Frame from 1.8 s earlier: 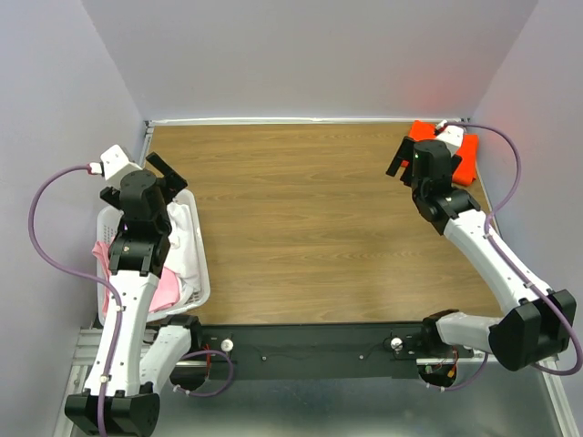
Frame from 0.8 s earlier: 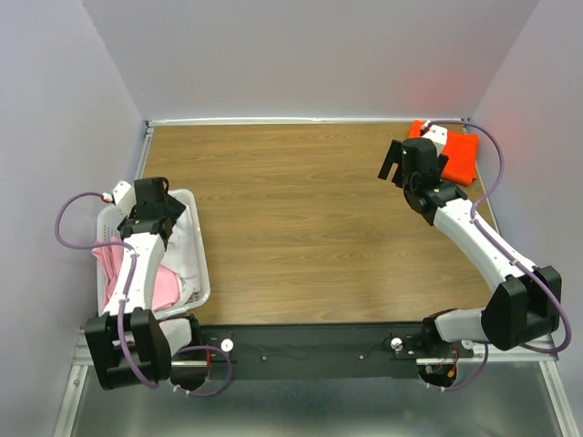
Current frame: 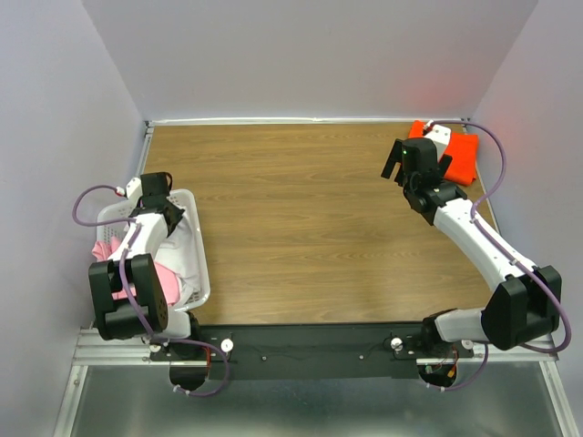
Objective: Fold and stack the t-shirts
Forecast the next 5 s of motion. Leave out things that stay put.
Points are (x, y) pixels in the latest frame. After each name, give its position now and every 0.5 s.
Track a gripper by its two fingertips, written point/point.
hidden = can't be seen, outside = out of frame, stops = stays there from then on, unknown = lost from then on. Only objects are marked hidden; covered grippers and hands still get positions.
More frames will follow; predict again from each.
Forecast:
white t-shirt: (168, 252) (160, 242) (157, 213) (193, 144) (261, 174) (324, 210) stops
robot's left gripper: (173, 220)/(173, 220) (137, 187)/(137, 187) (111, 127)/(111, 127) (191, 55)/(191, 55) (257, 38)/(257, 38) (249, 182)/(272, 182) (274, 169)/(293, 172) (325, 189)/(342, 200) (332, 197)/(348, 208) (333, 199)/(343, 206) (335, 205)/(335, 205)
robot's right gripper: (393, 165)/(423, 175) (392, 162)/(422, 172) (392, 160)/(422, 170) (394, 160)/(424, 171) (400, 161)/(430, 172) (396, 173)/(426, 182) (397, 198)/(423, 208) (385, 218)/(406, 225) (378, 227)/(396, 233) (381, 228)/(389, 231) (385, 223)/(385, 223)

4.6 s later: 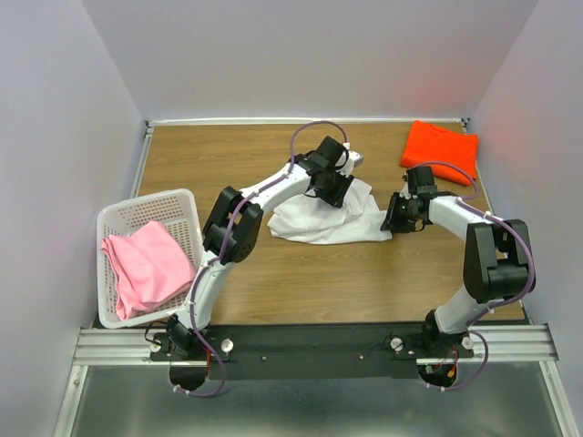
white t-shirt: (328, 212) (326, 211) (332, 178) (343, 181) (343, 186) (343, 187) (343, 187) (343, 187) (343, 187) (343, 187) (344, 182)
robot's left gripper: (334, 202)/(340, 206) (334, 201)/(334, 201) (290, 114)/(290, 114) (257, 184)/(268, 183) (253, 194)/(271, 191) (245, 215)/(262, 214) (251, 217)/(262, 217) (262, 207)/(262, 207) stops
robot's right gripper: (382, 228)/(388, 230) (385, 216)/(385, 216) (393, 147)/(393, 147) (403, 216)/(408, 218) (393, 210)/(414, 216) (391, 211)/(412, 217) (390, 211)/(412, 218) (392, 215)/(413, 222) (407, 219)/(422, 225) (410, 222)/(416, 224) (413, 222)/(413, 222)

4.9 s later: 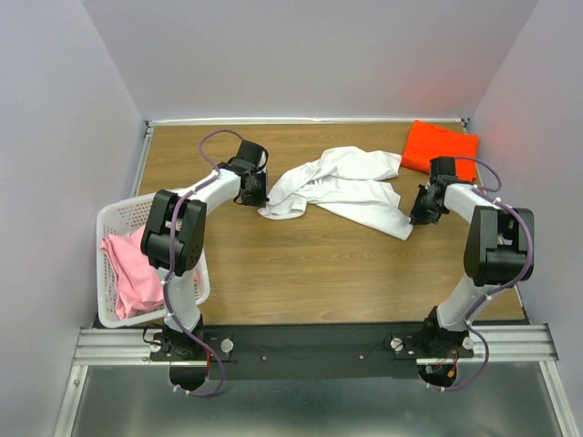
white t-shirt: (343, 187) (354, 151) (366, 115) (358, 129) (343, 164) (347, 121) (356, 110) (346, 160) (326, 209) (317, 224) (317, 222)
robot's left gripper: (265, 205)/(265, 205) (283, 137)/(283, 137) (264, 51)/(264, 51) (202, 29)/(202, 29) (249, 47)/(249, 47) (252, 33)/(252, 33) (229, 50)/(229, 50) (191, 64)/(191, 64) (254, 85)/(254, 85) (263, 131)/(275, 126) (254, 186)/(268, 183)
robot's right gripper: (412, 222)/(412, 222) (424, 174)/(424, 174) (464, 67)/(464, 67) (521, 41)/(521, 41) (473, 62)/(473, 62) (467, 66)/(467, 66) (506, 65)/(506, 65) (540, 71)/(540, 71) (448, 143)/(448, 143) (402, 152)/(422, 159) (379, 184)/(398, 188)

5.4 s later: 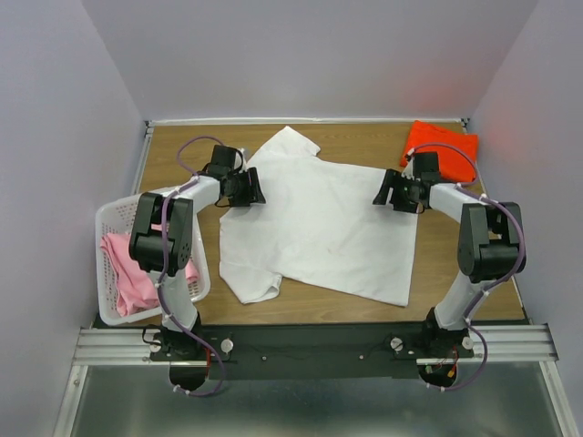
white t-shirt: (317, 222) (319, 211) (323, 197) (323, 197) (324, 196) (326, 191) (331, 181) stops
robot's left gripper: (251, 204)/(265, 201) (254, 189)/(268, 187) (264, 172)/(277, 170) (263, 166)/(277, 166) (255, 202)/(269, 201) (259, 192)/(273, 192) (268, 175)/(282, 174) (260, 164)/(276, 162) (243, 211)/(260, 207) (238, 215)/(255, 210) (251, 211)/(251, 211)
robot's right gripper: (374, 202)/(393, 208) (376, 194)/(395, 200) (380, 187)/(400, 194) (375, 188)/(395, 194) (368, 214)/(389, 219) (371, 212)/(391, 218) (377, 196)/(397, 204) (378, 196)/(398, 202) (368, 196)/(389, 200) (362, 201)/(383, 204) (362, 202)/(383, 205)

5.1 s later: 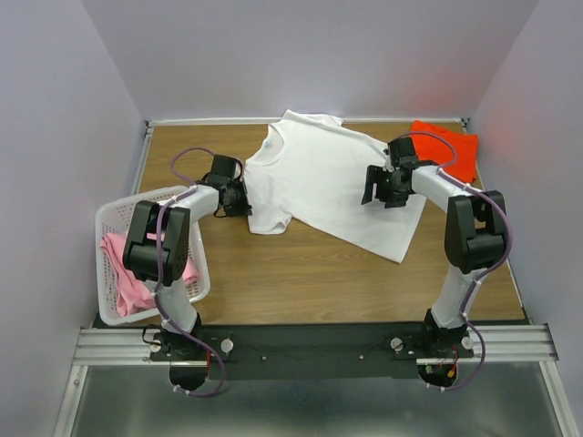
robot's left gripper: (250, 212)/(250, 212) (233, 208)/(236, 207) (229, 212)/(242, 209) (231, 228)/(249, 224) (245, 225)/(253, 223) (253, 208)/(263, 204) (227, 232)/(240, 228) (228, 241)/(239, 238) (240, 239)/(240, 239) (247, 213)/(247, 213) (237, 213)/(237, 213)
robot's right gripper: (363, 203)/(384, 206) (365, 204)/(386, 209) (365, 204)/(386, 208) (365, 204)/(386, 208) (365, 204)/(387, 208) (366, 204)/(387, 208) (366, 204)/(387, 208) (366, 204)/(387, 208) (366, 204)/(387, 208) (370, 213)/(391, 217) (383, 236)/(406, 244)

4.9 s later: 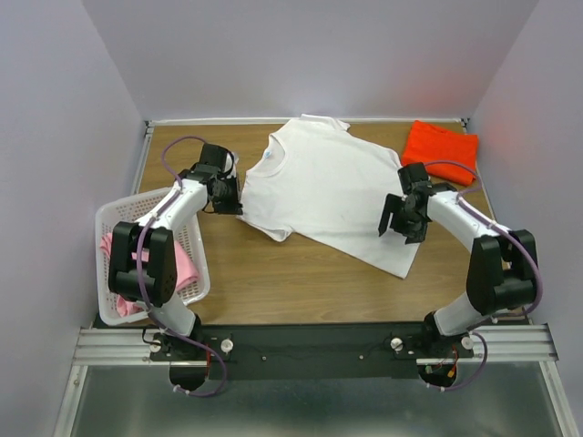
robot's left gripper: (242, 212)/(242, 212) (233, 212)/(233, 212) (228, 211)/(228, 211) (227, 210)/(227, 210) (222, 210)/(222, 210) (220, 210)/(220, 210) (234, 182)/(234, 182) (253, 166)/(253, 166) (260, 155)/(260, 155) (267, 154)/(267, 154) (269, 155)/(269, 155)
robot's right gripper: (382, 234)/(405, 242) (384, 263)/(407, 273) (384, 273)/(402, 283) (387, 272)/(396, 278) (385, 280)/(385, 280) (380, 282)/(380, 282) (383, 268)/(383, 268) (396, 255)/(396, 255) (399, 252)/(399, 252) (400, 249)/(400, 249) (402, 248)/(402, 248)

